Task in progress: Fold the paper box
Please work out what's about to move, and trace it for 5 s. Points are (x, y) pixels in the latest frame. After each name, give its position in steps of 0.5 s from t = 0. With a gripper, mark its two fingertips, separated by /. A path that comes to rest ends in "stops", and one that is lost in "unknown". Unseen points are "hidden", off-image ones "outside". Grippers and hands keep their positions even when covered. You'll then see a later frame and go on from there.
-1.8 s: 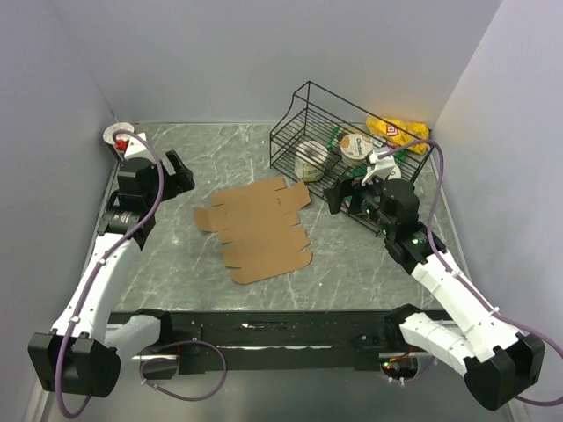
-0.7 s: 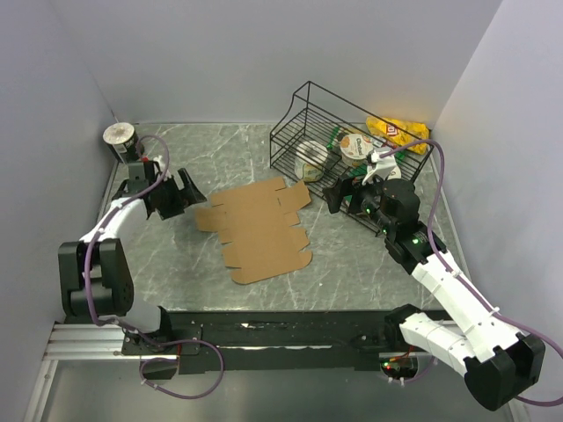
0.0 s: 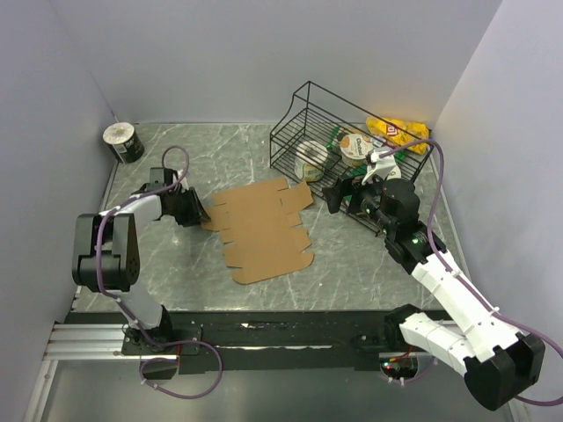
brown cardboard box blank: (259, 229) (260, 222) (266, 226) (269, 229) (271, 229) (271, 231) (268, 238) (273, 236) (272, 241) (270, 249) (271, 251)
robot's left gripper: (205, 222)/(210, 220) (213, 212)/(213, 212) (212, 201)/(212, 201) (216, 203)/(216, 203) (217, 204)/(217, 204) (218, 204)/(218, 204) (217, 204)/(221, 207) (203, 211)/(227, 211) (210, 224)/(230, 222) (225, 231)/(238, 230) (232, 233)/(244, 233)
robot's right gripper: (324, 188)/(352, 181) (313, 194)/(338, 181) (289, 192)/(302, 165) (278, 195)/(288, 170) (278, 187)/(283, 172) (277, 191)/(278, 186) (277, 200)/(277, 200) (284, 203)/(284, 203) (280, 205)/(280, 205) (277, 210)/(277, 210) (276, 212)/(276, 212)

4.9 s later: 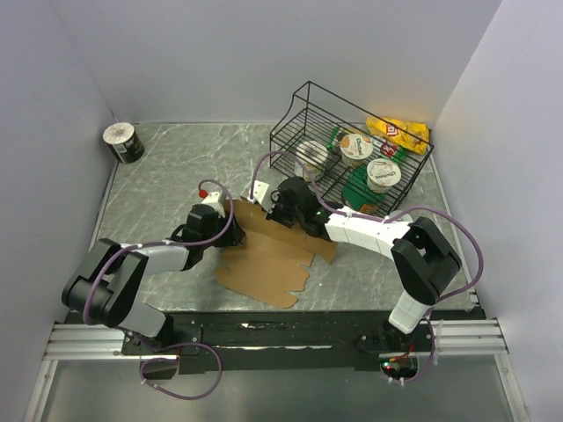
robot's left gripper: (232, 233)/(244, 233) (236, 232)/(242, 232) (258, 230)/(259, 230) (254, 232)/(267, 232) (231, 245)/(254, 243) (243, 260)/(254, 258) (249, 258)/(258, 257) (239, 247)/(257, 245) (214, 219)/(237, 222) (230, 207)/(250, 223) (241, 204)/(256, 221)
robot's right gripper: (276, 212)/(276, 212) (276, 212)/(276, 212) (281, 209)/(281, 209) (280, 211)/(280, 211) (278, 209)/(278, 209) (272, 213)/(272, 213) (264, 227)/(264, 227) (269, 221)/(269, 221) (274, 215)/(274, 215) stops

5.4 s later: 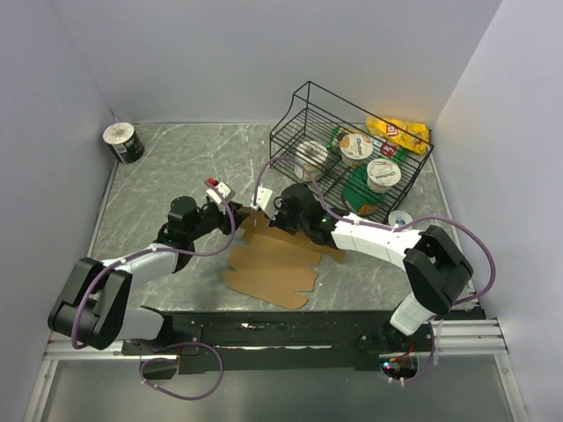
robot's left gripper: (243, 206)/(250, 213) (262, 219)/(267, 224) (231, 202)/(252, 215) (202, 207)/(225, 204) (215, 205)/(233, 202) (229, 208)/(238, 208) (238, 222)/(243, 221) (246, 226)/(252, 227) (245, 232)/(254, 236) (226, 226)/(243, 232) (218, 223)/(238, 228)

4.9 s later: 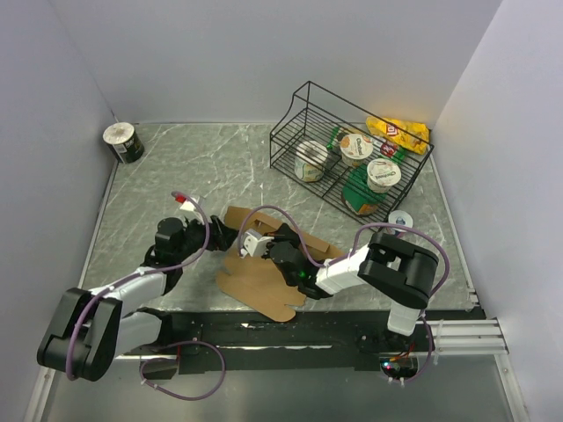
brown cardboard box blank: (271, 265) (271, 265) (273, 264) (275, 264) (277, 259) (278, 260) (274, 259) (272, 255) (276, 249) stops
robot's left gripper: (221, 226)/(239, 231) (218, 216)/(238, 220) (233, 220)/(237, 222) (234, 221)/(234, 221) (234, 219)/(234, 219) (234, 219)/(234, 219) (235, 219)/(235, 219) (227, 216)/(243, 224) (207, 187)/(227, 190) (225, 190)/(240, 192) (242, 210)/(251, 213)
robot's right gripper: (283, 224)/(283, 224) (283, 224)/(283, 224) (282, 224)/(282, 224) (281, 229)/(285, 220) (295, 226)/(301, 217) (301, 222)/(305, 216) (296, 226)/(296, 226) (296, 226)/(296, 226) (298, 221)/(298, 221) stops

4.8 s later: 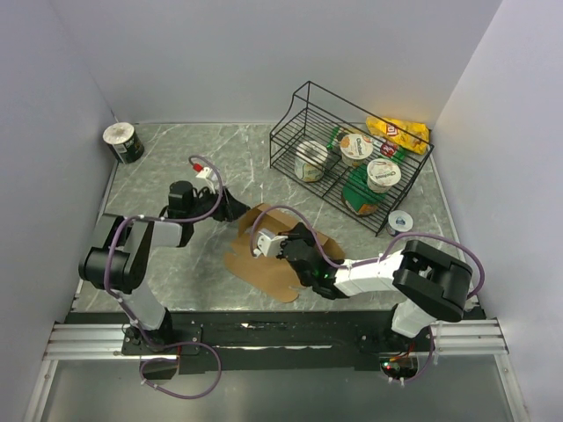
robot's left gripper: (239, 205)/(250, 208) (247, 216)/(256, 220) (246, 219)/(257, 224) (256, 217)/(264, 223) (258, 216)/(263, 220) (260, 219)/(265, 223) (258, 217)/(268, 223) (261, 222)/(265, 225) (260, 222)/(273, 231) (267, 219)/(273, 223) (267, 219)/(270, 221)

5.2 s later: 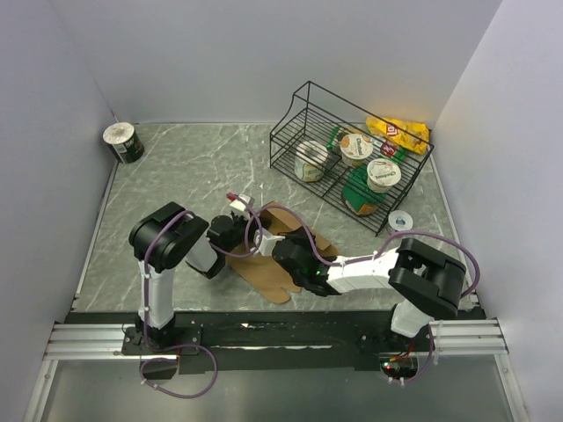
robot's left gripper: (266, 219)/(269, 220) (263, 217)/(266, 218) (263, 217)/(266, 218) (262, 218)/(268, 218) (254, 217)/(270, 218) (251, 222)/(268, 225) (246, 223)/(266, 228) (235, 202)/(253, 209) (253, 205)/(265, 209) (260, 209)/(266, 210) (262, 210)/(266, 210)
robot's right gripper: (302, 227)/(302, 227) (302, 228)/(302, 228) (301, 228)/(301, 228) (301, 228)/(301, 228) (301, 229)/(301, 229) (298, 243)/(305, 226) (296, 243)/(312, 222) (282, 229)/(292, 222) (290, 243)/(297, 238) (292, 248)/(299, 244) (292, 248)/(299, 243)

